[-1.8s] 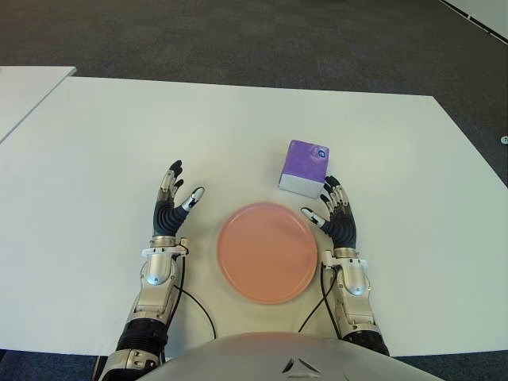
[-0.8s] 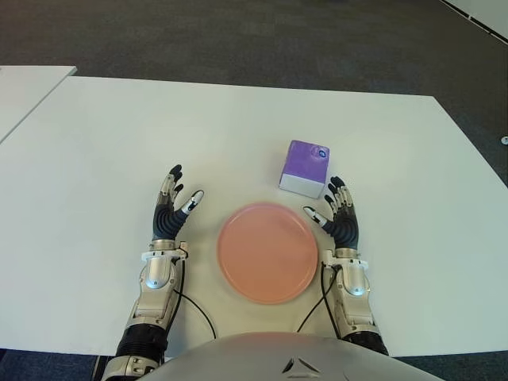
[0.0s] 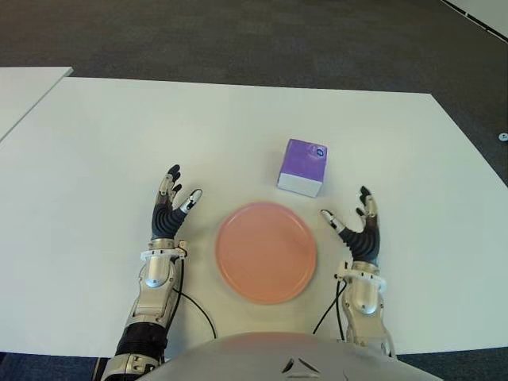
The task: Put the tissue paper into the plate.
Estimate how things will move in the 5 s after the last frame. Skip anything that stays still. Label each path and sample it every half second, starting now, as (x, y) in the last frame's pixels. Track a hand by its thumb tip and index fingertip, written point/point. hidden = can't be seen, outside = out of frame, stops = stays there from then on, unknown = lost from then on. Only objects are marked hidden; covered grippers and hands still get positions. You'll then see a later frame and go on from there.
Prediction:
left robot hand: (200, 190)/(178, 166) (202, 188)/(180, 164) (202, 185)/(179, 160) (202, 183)/(180, 159) stops
right robot hand: (322, 211)/(363, 187) (355, 161)/(414, 134) (383, 111)/(459, 65) (358, 89)/(422, 38) (332, 66)/(385, 11) (300, 78)/(336, 21) (288, 124)/(302, 76) (292, 145)/(296, 104) (297, 146)/(300, 106) (300, 149)/(301, 113) (298, 148)/(298, 111)

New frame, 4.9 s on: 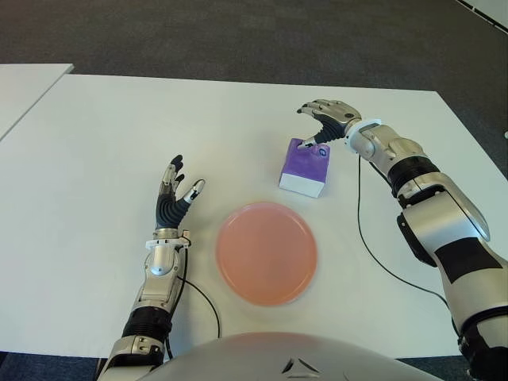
right robot hand: (298, 148)/(298, 111) (298, 148)/(297, 109) (298, 149)/(296, 108) (297, 157)/(293, 117) (294, 171)/(289, 134) (291, 178)/(287, 143) (292, 179)/(287, 143) (294, 179)/(290, 143) (298, 181)/(293, 143) (302, 184)/(296, 144) (301, 187)/(295, 141)

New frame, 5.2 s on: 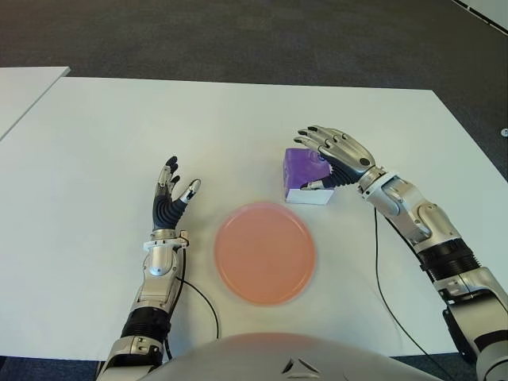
purple tissue pack: (308, 176) (308, 176) (308, 176) (308, 176) (307, 172) (307, 167) (303, 167) (298, 169) (296, 171) (293, 170) (290, 167)
right robot hand: (301, 188)/(294, 140) (300, 198)/(291, 148) (303, 198)/(297, 151) (306, 194)/(302, 151) (308, 191)/(305, 150) (310, 189)/(308, 149) (308, 189)/(305, 149) (305, 192)/(299, 151) (303, 195)/(297, 153) (300, 196)/(295, 153) (298, 194)/(292, 150)

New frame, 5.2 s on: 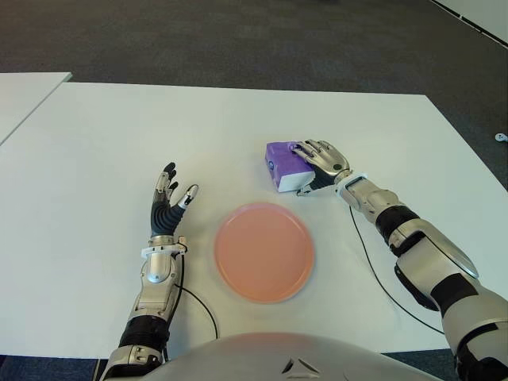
purple tissue pack: (289, 166) (290, 164) (291, 164) (294, 163) (296, 163) (296, 163) (297, 163) (297, 163) (299, 163) (305, 156) (313, 141)
right robot hand: (298, 194)/(291, 149) (297, 192)/(293, 148) (297, 192)/(294, 148) (294, 189)/(300, 149) (294, 189)/(304, 152) (294, 189)/(303, 152) (294, 189)/(304, 152) (294, 189)/(305, 153) (296, 188)/(308, 153) (300, 179)/(318, 149) (307, 161)/(331, 136)

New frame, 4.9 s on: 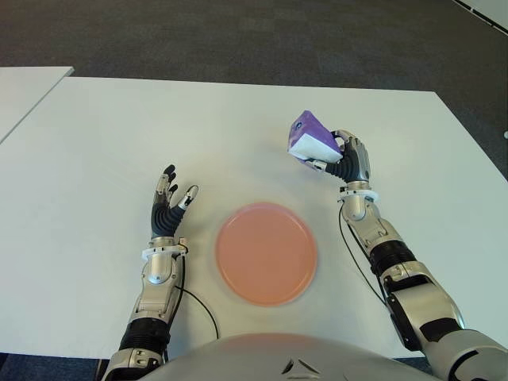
purple tissue pack: (313, 141) (314, 141) (307, 155) (294, 178) (282, 200) (270, 213) (259, 226) (249, 237) (246, 241) (243, 250) (244, 245)
right robot hand: (306, 161)/(330, 136) (308, 160)/(332, 135) (303, 175)/(324, 146) (294, 201)/(310, 165) (285, 225)/(296, 182) (276, 237)/(282, 194) (267, 250)/(268, 205) (259, 261)/(255, 214) (256, 264)/(251, 217) (261, 274)/(242, 212) (263, 272)/(243, 211)

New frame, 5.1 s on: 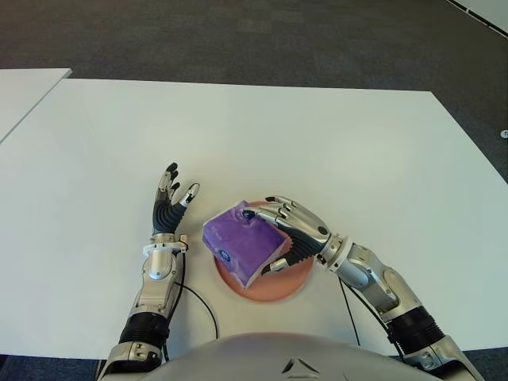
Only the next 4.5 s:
right robot hand: (263, 271)/(243, 210) (270, 259)/(255, 195) (285, 238)/(279, 177) (310, 205)/(320, 154) (335, 172)/(362, 130) (351, 152)/(387, 115) (352, 152)/(389, 114) (329, 186)/(352, 164) (325, 183)/(347, 161) (325, 183)/(346, 161)

